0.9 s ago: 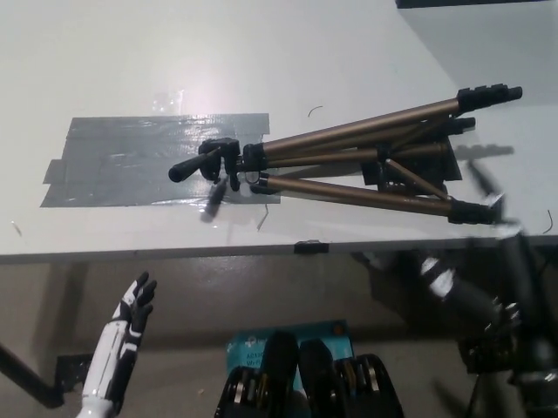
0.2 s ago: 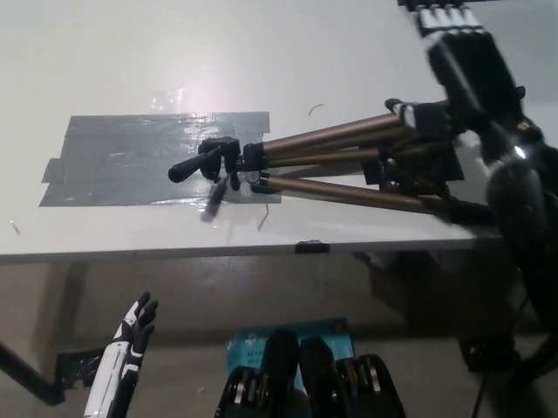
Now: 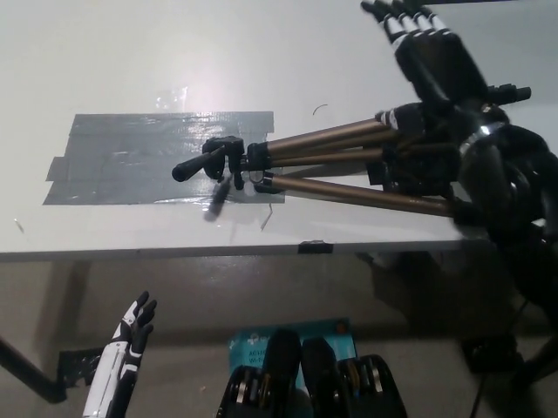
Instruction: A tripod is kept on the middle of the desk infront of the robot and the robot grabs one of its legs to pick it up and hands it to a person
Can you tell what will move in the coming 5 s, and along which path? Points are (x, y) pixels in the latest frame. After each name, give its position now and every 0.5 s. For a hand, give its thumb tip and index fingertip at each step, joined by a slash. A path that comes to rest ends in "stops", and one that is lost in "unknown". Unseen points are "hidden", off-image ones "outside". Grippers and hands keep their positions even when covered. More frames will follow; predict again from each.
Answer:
bronze and black tripod: (352, 159) (352, 159) (352, 159) (352, 159) (352, 158) (353, 158) (346, 141) (331, 77) (346, 116) (329, 85) (264, 54)
left robot hand: (150, 327)/(146, 292) (149, 322)/(146, 289) (149, 320)/(146, 286) (149, 316)/(146, 282) (148, 313)/(146, 279) (149, 310)/(146, 276) (146, 312)/(147, 274) (146, 313)/(149, 276) (146, 314)/(152, 279) (147, 313)/(155, 279) (150, 313)/(156, 277)
right robot hand: (377, 117)/(363, 4) (374, 147)/(340, 50) (376, 152)/(338, 53) (385, 159)/(354, 64) (382, 144)/(359, 63) (381, 150)/(377, 113) (375, 132)/(372, 94) (372, 50)/(366, 17) (374, 100)/(364, 61) (364, 68)/(357, 33) (343, 71)/(331, 0)
human hand: outside outside outside outside outside outside outside outside (328, 118)/(338, 145) (317, 54)/(326, 77) (276, 17)/(284, 37)

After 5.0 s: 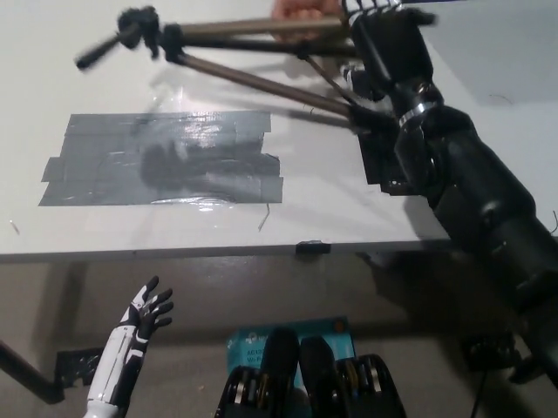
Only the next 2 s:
right robot hand: (343, 71)/(331, 0) (349, 118)/(336, 25) (371, 196)/(368, 90) (361, 325)/(379, 208) (352, 358)/(397, 269)

